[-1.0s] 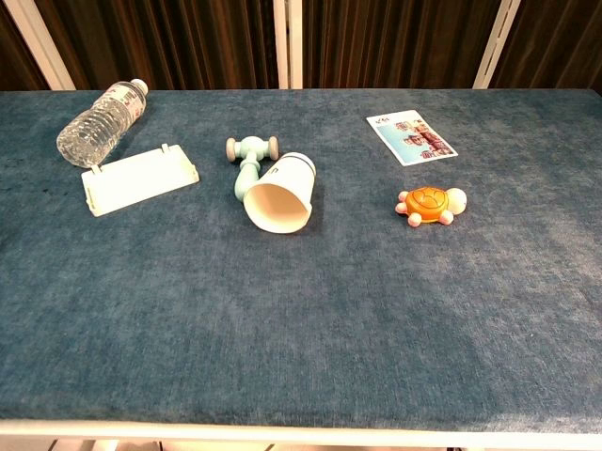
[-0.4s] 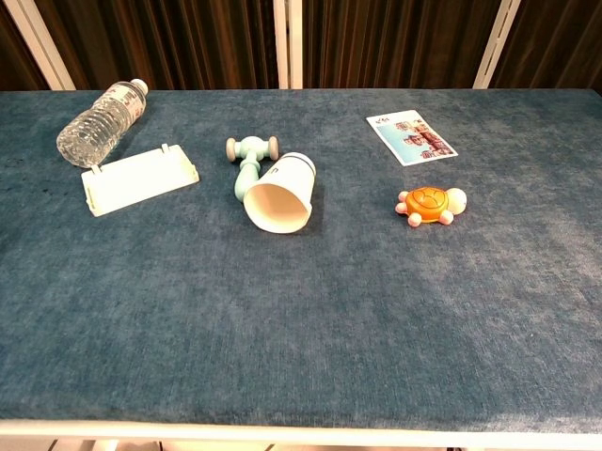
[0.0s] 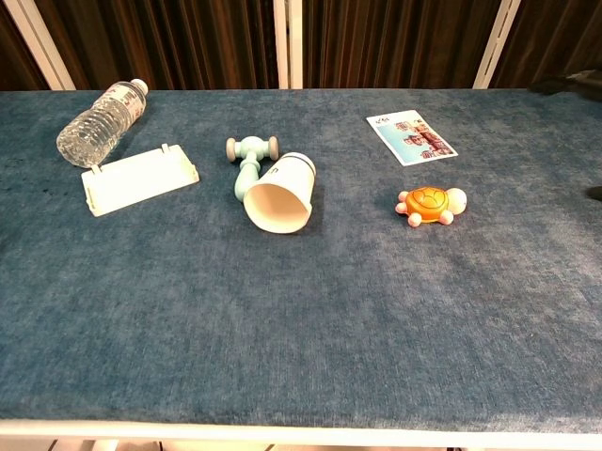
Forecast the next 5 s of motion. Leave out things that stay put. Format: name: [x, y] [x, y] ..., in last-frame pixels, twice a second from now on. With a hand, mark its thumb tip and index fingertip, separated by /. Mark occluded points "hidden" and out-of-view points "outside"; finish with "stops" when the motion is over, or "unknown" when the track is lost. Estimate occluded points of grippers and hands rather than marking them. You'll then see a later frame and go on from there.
orange toy turtle: [430, 205] [430, 205] [430, 205] [433, 208] [432, 196] [443, 208] [452, 215] stops
right robot hand: [589, 193]/[531, 87] [464, 201]/[414, 132] [439, 218]/[395, 165] [433, 219]/[409, 189] [427, 203]/[413, 184] [444, 221]/[416, 183] [447, 225]/[429, 196] [445, 226]/[434, 204] [446, 229]/[424, 203] [441, 226]/[430, 199] [457, 226]/[425, 173]

